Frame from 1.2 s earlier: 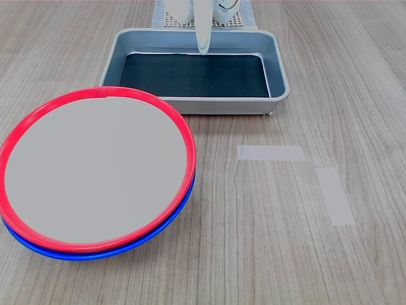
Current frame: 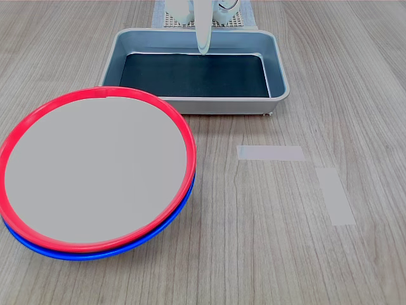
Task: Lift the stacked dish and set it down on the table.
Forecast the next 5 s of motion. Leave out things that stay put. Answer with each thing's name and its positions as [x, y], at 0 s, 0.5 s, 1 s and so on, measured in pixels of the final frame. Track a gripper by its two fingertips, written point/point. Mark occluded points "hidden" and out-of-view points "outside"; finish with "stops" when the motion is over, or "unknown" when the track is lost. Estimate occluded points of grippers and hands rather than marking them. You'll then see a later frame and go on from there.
red-rimmed dish: [96, 170] [96, 170] [96, 170] [96, 170] [96, 168] [98, 155] [99, 142] [120, 136] [220, 157] [300, 175] [298, 180]
white robot gripper: [202, 49]/[204, 54] [173, 53]/[178, 55] [144, 58]/[152, 56] [119, 77]/[130, 74] [105, 108]/[117, 105] [107, 92]/[118, 92] [108, 77]/[118, 78] [125, 70]/[131, 72] [201, 97]/[194, 97] [259, 120]/[243, 118] [248, 132]/[235, 126]

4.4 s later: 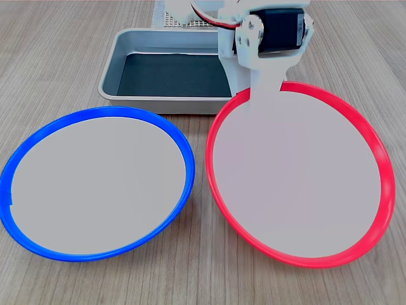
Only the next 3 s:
red-rimmed dish: [300, 174] [299, 179] [298, 182] stops
white robot gripper: [261, 118]/[244, 116] [250, 129]/[237, 125] [236, 122]/[228, 116] [209, 40]/[211, 39] [189, 46]/[189, 49] [186, 49]/[188, 53] [186, 49]/[188, 53]

